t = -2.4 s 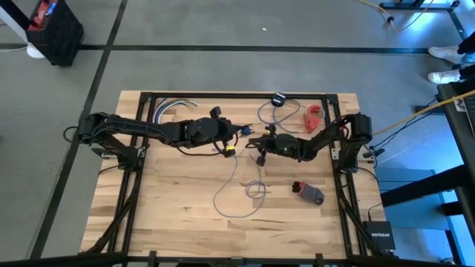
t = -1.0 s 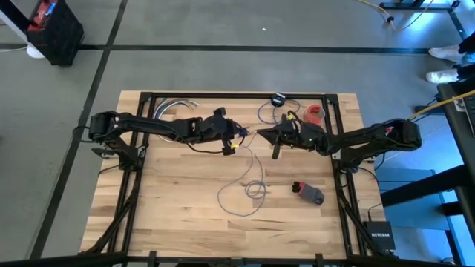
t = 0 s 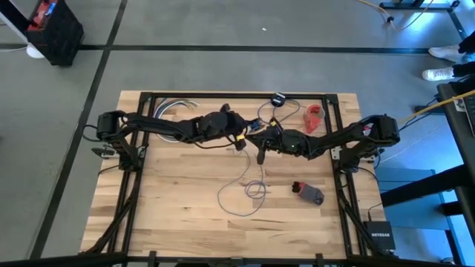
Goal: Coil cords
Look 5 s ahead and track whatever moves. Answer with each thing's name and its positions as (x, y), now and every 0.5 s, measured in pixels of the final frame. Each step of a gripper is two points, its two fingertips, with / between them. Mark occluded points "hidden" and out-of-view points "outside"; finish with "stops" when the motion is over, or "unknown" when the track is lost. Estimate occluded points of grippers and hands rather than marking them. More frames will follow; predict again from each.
robot's left gripper: (251, 122)/(251, 122) (252, 124)/(252, 124) (253, 126)/(253, 126) (245, 130)/(245, 130) (245, 130)/(245, 130) (245, 130)/(245, 130) (245, 130)/(245, 130) (243, 132)/(243, 132) (236, 136)/(236, 136) (237, 131)/(237, 131) (237, 121)/(237, 121)
robot's right gripper: (245, 137)/(245, 136) (244, 137)/(244, 137) (244, 136)/(244, 135) (252, 133)/(253, 132) (261, 139)/(265, 132) (243, 155)/(245, 148) (231, 155)/(233, 148) (241, 144)/(241, 143) (261, 129)/(261, 129) (261, 130)/(261, 130) (257, 140)/(257, 140)

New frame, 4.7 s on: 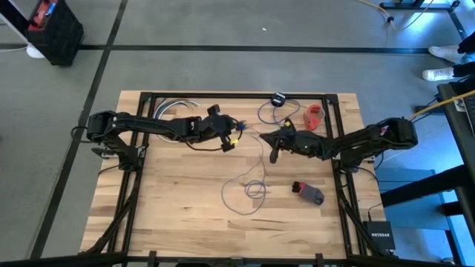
robot's left gripper: (234, 124)/(234, 124) (239, 123)/(239, 123) (245, 121)/(245, 121) (252, 124)/(252, 124) stops
robot's right gripper: (260, 136)/(260, 136) (253, 134)/(253, 134) (243, 137)/(243, 137) (245, 130)/(245, 130) (252, 127)/(254, 124) (268, 139)/(271, 132) (258, 143)/(261, 137) (238, 151)/(239, 143) (240, 147)/(240, 146) (254, 151)/(254, 151) (253, 151)/(253, 150)

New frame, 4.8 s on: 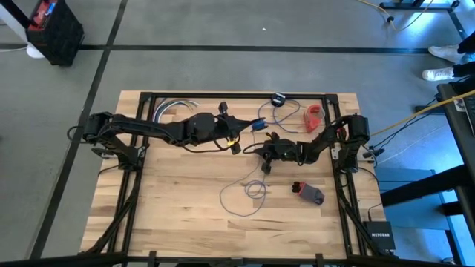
robot's left gripper: (252, 123)/(252, 123) (250, 125)/(250, 125) (251, 124)/(251, 124) (251, 124)/(251, 124) (251, 124)/(251, 124) (251, 124)/(251, 124) (250, 126)/(250, 126) (241, 132)/(241, 132) (235, 127)/(235, 127) (241, 118)/(241, 118) (249, 120)/(249, 120)
robot's right gripper: (254, 151)/(254, 151) (252, 152)/(254, 148) (243, 147)/(245, 141) (235, 145)/(236, 141) (236, 144)/(237, 143) (230, 147)/(232, 141) (246, 141)/(246, 140) (264, 127)/(264, 127) (265, 125)/(265, 125) (257, 129)/(257, 129) (243, 135)/(243, 135)

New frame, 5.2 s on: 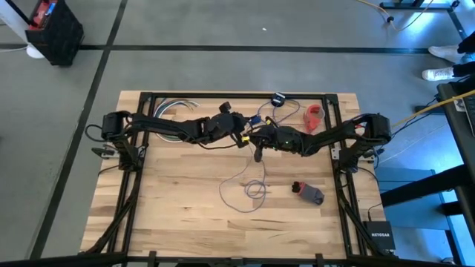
robot's left gripper: (249, 119)/(249, 119) (245, 129)/(245, 129) (245, 127)/(245, 127) (245, 128)/(245, 128) (245, 128)/(245, 128) (245, 128)/(245, 128) (245, 128)/(245, 128) (245, 128)/(245, 128) (245, 129)/(245, 129) (245, 130)/(245, 130) (236, 131)/(236, 131)
robot's right gripper: (243, 136)/(243, 136) (248, 132)/(248, 132) (252, 136)/(253, 133) (267, 143)/(268, 138) (249, 145)/(250, 140) (240, 151)/(241, 146) (236, 152)/(237, 148) (237, 149)/(237, 148) (236, 152)/(237, 149) (236, 149)/(237, 147) (250, 138)/(250, 137)

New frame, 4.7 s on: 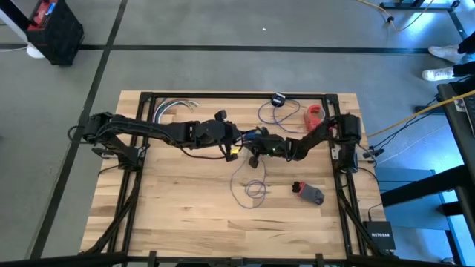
thin grey cord: (249, 169) (255, 164) (258, 160) (257, 159) (255, 161) (254, 162) (254, 163) (251, 164) stops
robot's left gripper: (244, 132)/(244, 132) (233, 132)/(233, 132) (233, 124)/(233, 124) (238, 121)/(238, 121) (243, 122)/(243, 122) (246, 125)/(246, 125) (242, 127)/(242, 127) stops
robot's right gripper: (242, 144)/(243, 144) (256, 131)/(256, 131) (258, 130)/(258, 130) (248, 132)/(248, 132) (237, 138)/(237, 137) (239, 140)/(239, 140) (248, 149)/(249, 144) (270, 147)/(272, 142) (255, 144)/(257, 139) (245, 146)/(247, 141) (244, 141)/(246, 137)

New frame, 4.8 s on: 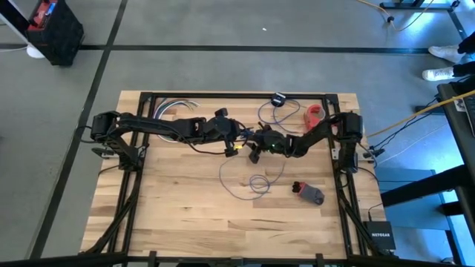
robot's left gripper: (241, 130)/(241, 130) (241, 131)/(241, 131) (241, 131)/(241, 131) (242, 131)/(242, 131) (239, 132)/(239, 132) (239, 129)/(239, 129) (245, 126)/(245, 126) (242, 133)/(242, 133) (247, 129)/(247, 129) (240, 128)/(240, 128) (240, 120)/(240, 120)
robot's right gripper: (244, 142)/(246, 138) (247, 145)/(249, 141) (244, 144)/(246, 140) (244, 142)/(245, 140) (254, 134)/(254, 134) (258, 130)/(258, 130) (250, 138)/(250, 138) (259, 128)/(259, 127) (266, 134)/(266, 134) (267, 132)/(267, 132) (261, 133)/(261, 132)

